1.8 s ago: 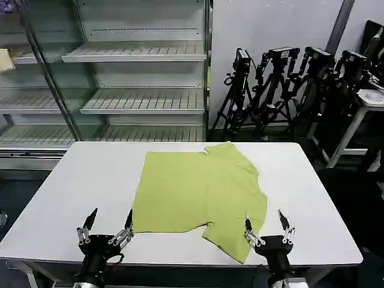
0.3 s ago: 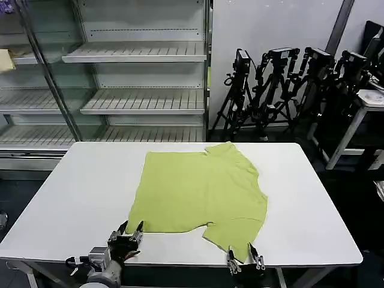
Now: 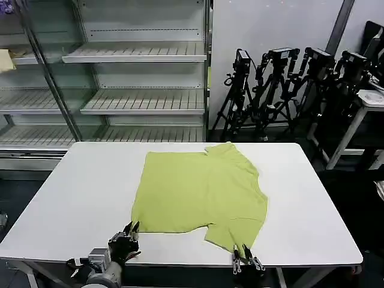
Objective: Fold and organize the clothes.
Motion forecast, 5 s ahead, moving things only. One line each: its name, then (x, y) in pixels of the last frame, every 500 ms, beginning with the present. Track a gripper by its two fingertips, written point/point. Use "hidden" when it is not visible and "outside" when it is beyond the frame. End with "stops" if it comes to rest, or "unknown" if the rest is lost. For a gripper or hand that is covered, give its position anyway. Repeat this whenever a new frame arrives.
lime green T-shirt: (203, 196) (202, 198) (200, 201) (200, 197) (199, 193) (199, 188) stops
robot's left gripper: (136, 225)/(137, 225) (135, 227)/(135, 227) (128, 224)/(128, 224) (130, 218)/(131, 218) (133, 206)/(134, 206) (134, 200)/(134, 200) (135, 198)/(138, 198) (126, 199)/(146, 197) (125, 198)/(146, 196) (123, 204)/(144, 201) (135, 206)/(136, 206)
robot's right gripper: (240, 244)/(240, 244) (245, 237)/(245, 237) (252, 229)/(252, 229) (249, 211)/(249, 211) (242, 198)/(242, 198) (236, 187)/(236, 187) (234, 189)/(234, 189) (225, 191)/(245, 188) (229, 190)/(250, 187) (245, 200)/(266, 198) (255, 206)/(265, 205)

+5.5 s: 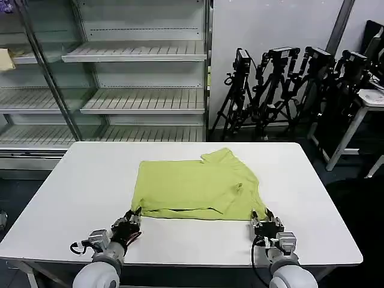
lime green T-shirt: (199, 188) (200, 195) (202, 201) (203, 209) (205, 215) stops
robot's left gripper: (136, 208)/(137, 208) (137, 210)/(138, 210) (135, 216)/(136, 216) (133, 230)/(134, 230) (117, 234)/(141, 232) (112, 215)/(136, 213) (117, 191)/(137, 190) (125, 179)/(144, 178) (131, 178)/(144, 178) (141, 181)/(141, 181) (145, 182)/(145, 182)
robot's right gripper: (260, 208)/(260, 208) (262, 210)/(262, 210) (268, 221)/(268, 221) (274, 237)/(280, 236) (267, 225)/(292, 222) (254, 199)/(278, 197) (234, 170)/(255, 168) (228, 160)/(247, 157) (228, 166)/(240, 164) (235, 168)/(235, 168) (233, 168)/(233, 168)

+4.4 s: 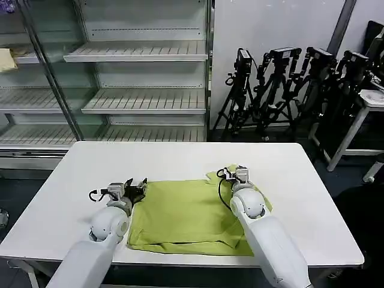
robot's left gripper: (140, 180)/(140, 180) (145, 183)/(145, 183) (141, 177)/(141, 177) (136, 173)/(137, 173) (136, 179)/(137, 179) (141, 193)/(141, 193) (140, 200)/(141, 200) (129, 198)/(149, 199) (121, 193)/(143, 192) (120, 209)/(143, 207) (118, 211)/(141, 207)
robot's right gripper: (234, 168)/(234, 168) (234, 168)/(234, 168) (233, 158)/(233, 158) (239, 153)/(239, 153) (246, 164)/(246, 164) (249, 184)/(249, 184) (244, 194)/(259, 194) (244, 196)/(265, 195) (257, 197)/(280, 196) (268, 205)/(294, 203) (271, 210)/(299, 209)

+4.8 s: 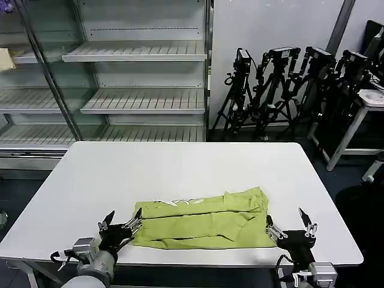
lime green T-shirt: (205, 222) (205, 222) (205, 222) (206, 222) (206, 222) (189, 221) (167, 219) (174, 217) (186, 217) (189, 217) (191, 217)
robot's left gripper: (116, 208)/(139, 206) (125, 211)/(147, 207) (144, 212)/(145, 212) (148, 214)/(148, 214) (146, 213)/(147, 213) (128, 206)/(128, 206) (95, 197)/(96, 197) (125, 191)/(126, 191) (161, 188)/(162, 188) (188, 193)/(188, 192) (198, 199)/(202, 197)
robot's right gripper: (270, 208)/(297, 207) (274, 212)/(302, 210) (275, 213)/(304, 211) (279, 213)/(309, 211) (282, 213)/(312, 212) (285, 214)/(315, 213) stops

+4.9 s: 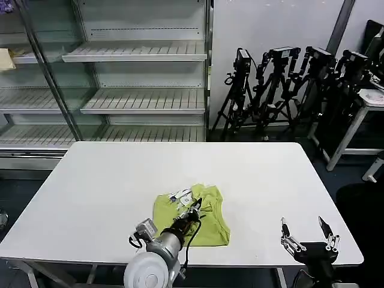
lime green T-shirt: (191, 217) (191, 218) (191, 218) (191, 218) (191, 218) (191, 218) (192, 218) (194, 218) (195, 218) (186, 217) (140, 215)
robot's left gripper: (197, 197)/(198, 197) (195, 202)/(212, 196) (182, 199)/(200, 193) (145, 203)/(164, 199) (148, 209)/(167, 204) (151, 212)/(169, 207) (155, 210)/(171, 203) (169, 207)/(170, 207) (170, 206)/(170, 206) (167, 201)/(168, 201) (123, 201)/(124, 201)
robot's right gripper: (285, 216)/(315, 215) (284, 218)/(314, 216) (282, 216)/(312, 214) (280, 214)/(310, 212) (282, 213)/(312, 211) (284, 216)/(314, 215) (285, 220)/(316, 219) (286, 222)/(317, 221) (287, 223)/(317, 222) (288, 224)/(318, 223) (286, 220)/(316, 219)

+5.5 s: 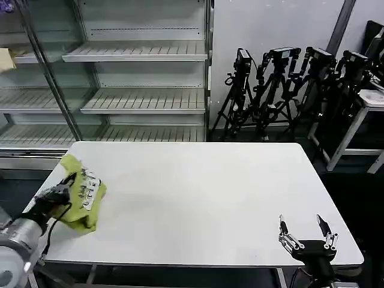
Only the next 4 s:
lime green T-shirt: (77, 194) (124, 207) (163, 200) (185, 197) (190, 197) stops
robot's left gripper: (68, 174)/(69, 174) (140, 200)/(141, 200) (195, 199)/(195, 200) (204, 182)/(224, 186) (200, 175)/(220, 175) (146, 182)/(170, 183) (118, 194)/(146, 194) (110, 201)/(139, 200) (111, 203)/(140, 202)
robot's right gripper: (283, 213)/(314, 213) (284, 215)/(315, 214) (283, 215)/(313, 215) (285, 216)/(315, 215) (282, 214)/(312, 213) (276, 208)/(306, 206) (269, 206)/(299, 203) (265, 206)/(295, 203) (265, 200)/(295, 197)

